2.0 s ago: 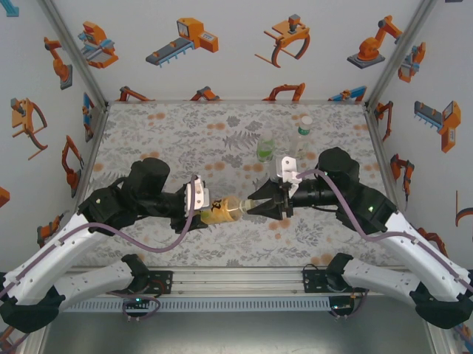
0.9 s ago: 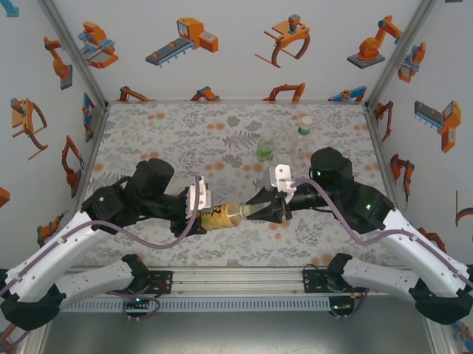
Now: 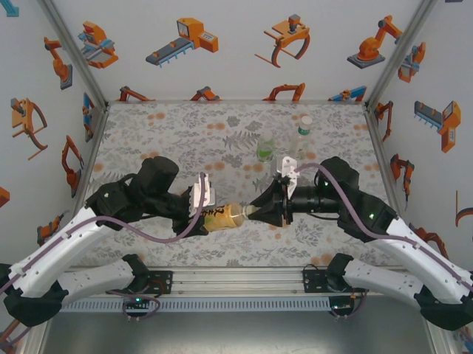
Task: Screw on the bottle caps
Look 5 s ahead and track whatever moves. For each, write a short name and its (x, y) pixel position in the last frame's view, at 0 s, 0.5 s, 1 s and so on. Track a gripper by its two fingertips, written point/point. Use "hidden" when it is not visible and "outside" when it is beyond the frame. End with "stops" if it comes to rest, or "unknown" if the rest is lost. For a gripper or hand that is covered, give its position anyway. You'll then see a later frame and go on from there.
robot's right gripper: (247, 207)/(249, 196) (250, 190)/(255, 194) (255, 189)/(260, 197) (264, 172)/(274, 179) (260, 187)/(267, 173) (260, 216)/(260, 192) (254, 217)/(252, 196) (253, 215)/(252, 197) (252, 212)/(251, 195) stops

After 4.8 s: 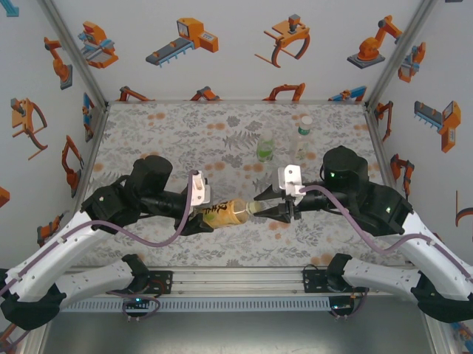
pale yellow bottle cap: (254, 207) (254, 206) (252, 199) (252, 196) (253, 199) (250, 204) (250, 206) (249, 206) (249, 205) (251, 200) (253, 200)
robot's left gripper: (220, 207)/(220, 225) (220, 206)/(220, 224) (219, 199)/(221, 216) (219, 198)/(222, 215) (221, 201)/(222, 218) (218, 205)/(218, 223) (216, 207)/(216, 225) (216, 207)/(216, 225) (216, 207)/(216, 225) (219, 203)/(220, 220) (219, 202)/(220, 219)
robot's right gripper: (252, 211)/(251, 195) (250, 206)/(251, 193) (253, 180)/(259, 181) (257, 178)/(263, 184) (258, 172)/(268, 166) (250, 210)/(249, 187) (247, 211)/(246, 192) (246, 210)/(244, 194) (243, 203)/(244, 191) (255, 183)/(261, 185) (258, 181)/(264, 186)

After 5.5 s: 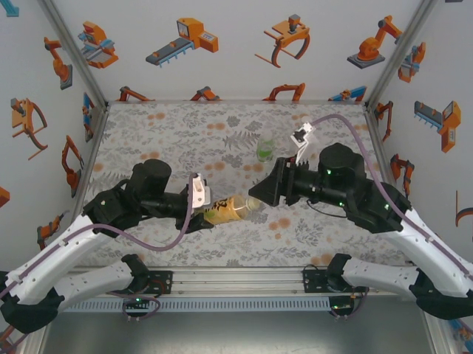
robot's right gripper: (254, 174)/(265, 172) (248, 204)/(248, 185) (248, 214)/(246, 195) (247, 211)/(245, 195) (246, 205)/(246, 193) (251, 185)/(257, 188) (256, 180)/(262, 187) (257, 178)/(266, 171) (252, 208)/(253, 189) (250, 209)/(250, 196) (251, 189)/(256, 183)

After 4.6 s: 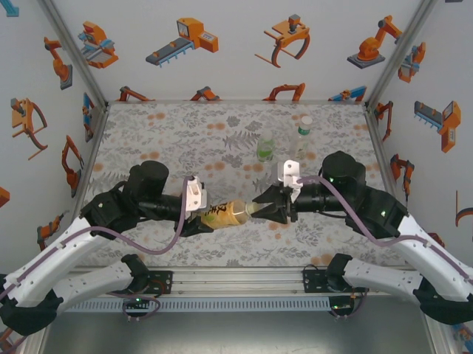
yellow-label bottle: (225, 214) (225, 206) (227, 205) (229, 206) (229, 211) (229, 211) (229, 210) (229, 210) (230, 210) (230, 211) (228, 215)
pale yellow bottle cap: (253, 209) (252, 200) (254, 199) (256, 199) (256, 205) (256, 205) (255, 204) (255, 204) (256, 205) (257, 206) (255, 210)
robot's left gripper: (220, 208)/(219, 226) (219, 201)/(220, 218) (220, 200)/(221, 217) (223, 200)/(224, 217) (223, 206)/(222, 224) (221, 209)/(220, 226) (220, 209)/(219, 227) (222, 204)/(223, 221) (220, 207)/(221, 223) stops
robot's right gripper: (250, 206)/(250, 195) (256, 181)/(261, 181) (262, 181)/(266, 187) (266, 172)/(276, 171) (260, 208)/(263, 188) (249, 211)/(249, 195) (250, 208)/(250, 196) (255, 188)/(260, 186) (259, 190)/(264, 196) (262, 176)/(272, 177) (252, 212)/(254, 188)

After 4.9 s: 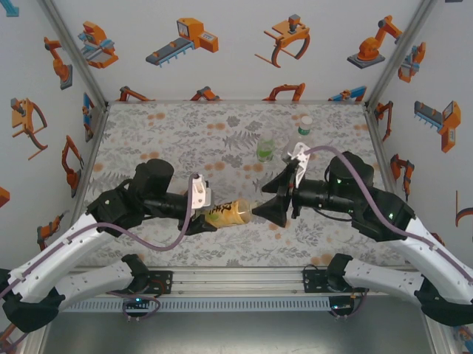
yellow-label bottle: (228, 214) (225, 218) (226, 216) (227, 214) (228, 212) (228, 210) (229, 207) (239, 200) (237, 170) (235, 151) (234, 149)
pale yellow bottle cap: (256, 209) (254, 213) (255, 211) (255, 209) (255, 207) (256, 204) (256, 199) (262, 184) (248, 150) (238, 130) (235, 129)
robot's left gripper: (223, 207)/(223, 225) (220, 212)/(219, 229) (221, 211)/(219, 229) (221, 212)/(220, 229) (222, 207)/(222, 224) (222, 204)/(222, 221) (221, 199)/(222, 223) (216, 195)/(218, 223) (206, 196)/(213, 221) (197, 195)/(208, 218) (191, 196)/(203, 219)
robot's right gripper: (253, 196)/(260, 179) (251, 219)/(250, 197) (252, 219)/(250, 202) (251, 214)/(251, 202) (255, 190)/(260, 189) (262, 187)/(266, 193) (262, 183)/(267, 188) (263, 168)/(271, 170) (247, 136)/(256, 135) (232, 120)/(240, 119) (230, 118)/(238, 117)

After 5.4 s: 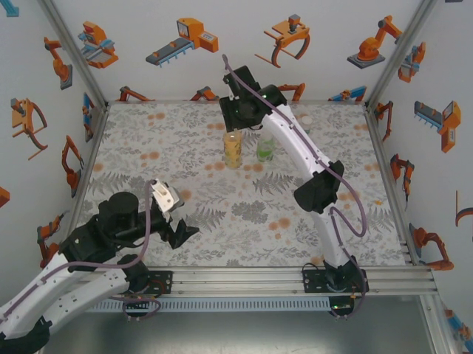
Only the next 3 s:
robot's left gripper: (188, 198)/(201, 220) (175, 186)/(197, 208) (157, 171)/(185, 183) (136, 173)/(164, 175) (130, 172)/(156, 171) (139, 169)/(164, 169) (137, 166)/(162, 165)
robot's right gripper: (226, 117)/(239, 114) (236, 117)/(263, 111) (292, 149)/(321, 145) (324, 173)/(352, 175) (325, 165)/(350, 170) stops

